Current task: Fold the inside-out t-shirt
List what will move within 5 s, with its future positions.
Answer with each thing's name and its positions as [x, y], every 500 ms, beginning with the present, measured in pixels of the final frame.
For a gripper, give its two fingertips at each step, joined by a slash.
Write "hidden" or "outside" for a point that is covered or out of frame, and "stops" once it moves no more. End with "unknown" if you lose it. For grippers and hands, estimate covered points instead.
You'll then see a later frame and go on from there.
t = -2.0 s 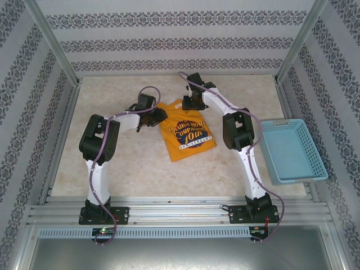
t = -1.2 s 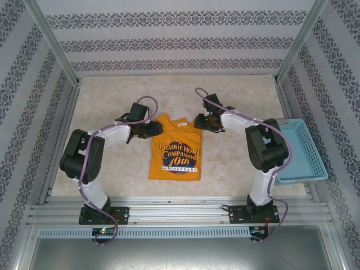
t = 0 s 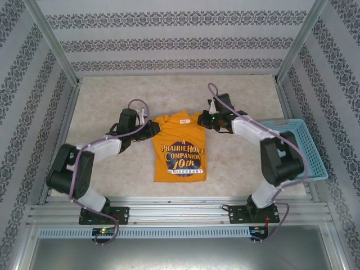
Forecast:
orange t-shirt: [180, 147] [175, 103] [177, 115] [179, 147] [180, 149] [182, 146] [185, 151] [189, 145] [189, 144] stops
robot's left gripper: [160, 128]/[160, 128] [156, 89]/[157, 89] [156, 120]/[156, 120] [161, 149]/[162, 149] [161, 143]/[162, 144] [152, 140]/[153, 141] [161, 135]/[161, 135] [166, 121]/[169, 120] [159, 124]/[170, 120] [165, 128]/[171, 126] [185, 112]/[186, 112]
robot's right gripper: [198, 122]/[199, 122] [195, 80]/[195, 80] [187, 102]/[188, 102] [199, 137]/[200, 137] [200, 134]/[200, 134] [203, 130]/[203, 129] [198, 123]/[198, 123] [201, 115]/[201, 115] [199, 114]/[205, 116] [202, 117]/[212, 120] [203, 118]/[213, 121]

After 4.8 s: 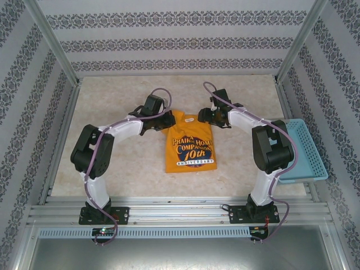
orange t-shirt: [190, 143] [190, 141] [190, 143] [190, 143] [190, 143] [184, 148] [180, 138] [178, 110] [175, 106] [175, 127] [175, 133]
robot's left gripper: [174, 122]/[174, 122] [181, 116]/[181, 116] [166, 126]/[170, 124] [164, 122]/[173, 119] [172, 122]/[177, 120] [170, 126]/[170, 126] [164, 118]/[165, 118] [160, 86]/[161, 86] [157, 95]/[158, 95] [162, 120]/[162, 121] [154, 123]/[154, 123]
robot's right gripper: [201, 118]/[212, 121] [204, 119]/[214, 122] [204, 121]/[215, 123] [202, 124]/[214, 128] [205, 125]/[210, 127] [195, 129]/[195, 129] [194, 117]/[195, 117] [192, 81]/[192, 81] [190, 88]/[190, 88] [190, 113]/[190, 113] [195, 115]/[195, 114]

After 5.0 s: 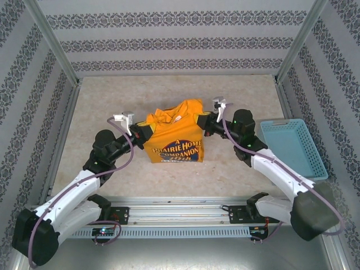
orange t-shirt: [175, 133] [174, 145] [178, 130] [176, 120] [176, 100] [175, 99] [177, 123] [176, 136] [176, 140] [179, 144] [180, 138]
robot's left gripper: [154, 123]/[154, 123] [159, 131]/[159, 131] [156, 113]/[156, 112] [158, 92]/[158, 91] [156, 82]/[156, 82] [158, 77]/[158, 78] [166, 121]/[166, 121] [160, 134]/[160, 135] [157, 130]/[157, 130] [157, 129]/[157, 129] [159, 110]/[160, 110]
robot's right gripper: [195, 115]/[195, 115] [190, 132]/[190, 132] [191, 106]/[191, 106] [189, 89]/[189, 89] [193, 87]/[193, 87] [194, 76]/[194, 76] [187, 122]/[187, 122] [192, 133]/[192, 133] [195, 129]/[195, 129] [198, 132]/[198, 132] [198, 104]/[198, 105]

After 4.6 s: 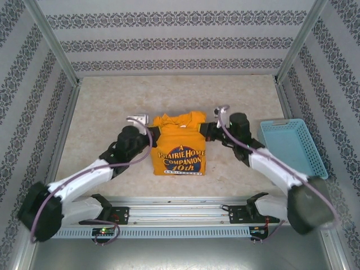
orange t-shirt: [179, 145] [180, 136] [181, 128] [182, 121] [182, 121] [181, 123] [181, 124] stops
robot's left gripper: [157, 126]/[158, 126] [159, 109]/[159, 109] [157, 103]/[163, 101] [139, 105]/[156, 99] [158, 124]/[168, 119] [175, 139]/[181, 136] [171, 133]/[179, 130] [172, 124]/[178, 120] [167, 126]/[176, 122] [146, 112]/[157, 106] [154, 111]/[163, 105]
robot's right gripper: [198, 126]/[199, 126] [198, 103]/[198, 104] [197, 95]/[201, 98] [201, 107]/[209, 110] [191, 131]/[199, 133] [195, 139]/[200, 142] [196, 127]/[201, 129] [194, 121]/[198, 124] [197, 115]/[201, 117] [190, 101]/[200, 103] [189, 104]/[198, 106]

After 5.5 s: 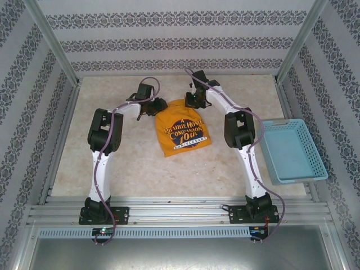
orange t-shirt: [182, 127] [183, 117] [173, 93] [174, 130] [166, 125] [154, 123] [152, 123] [152, 123] [159, 119] [167, 114] [198, 102]
robot's left gripper: [161, 109]/[165, 107] [162, 99]/[164, 99] [159, 90]/[160, 90] [160, 128]/[161, 127] [150, 126]/[152, 126] [135, 125]/[138, 123] [121, 120]/[130, 115] [130, 126]/[134, 124] [132, 112]/[137, 110] [110, 119]/[121, 112] [107, 128]/[119, 120]
robot's right gripper: [188, 106]/[190, 106] [192, 92]/[192, 92] [192, 86]/[192, 87] [192, 121]/[192, 121] [181, 114]/[181, 114] [171, 108]/[175, 108] [176, 108]/[182, 108] [159, 120]/[166, 118] [171, 120]/[179, 119] [155, 123]/[166, 117] [193, 107]/[204, 104]

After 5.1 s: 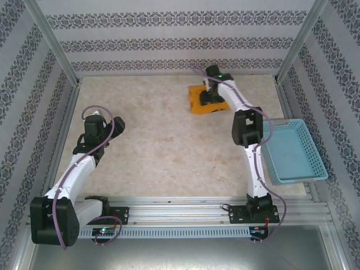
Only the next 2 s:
orange t-shirt: [210, 98] [232, 96] stops
robot's left gripper: [107, 129]/[120, 121] [102, 135]/[119, 127] [98, 133]/[117, 129] [106, 128]/[125, 128] [105, 127]/[124, 127]
robot's right gripper: [204, 103]/[215, 101] [225, 102]/[238, 102] [231, 122]/[250, 123] stops

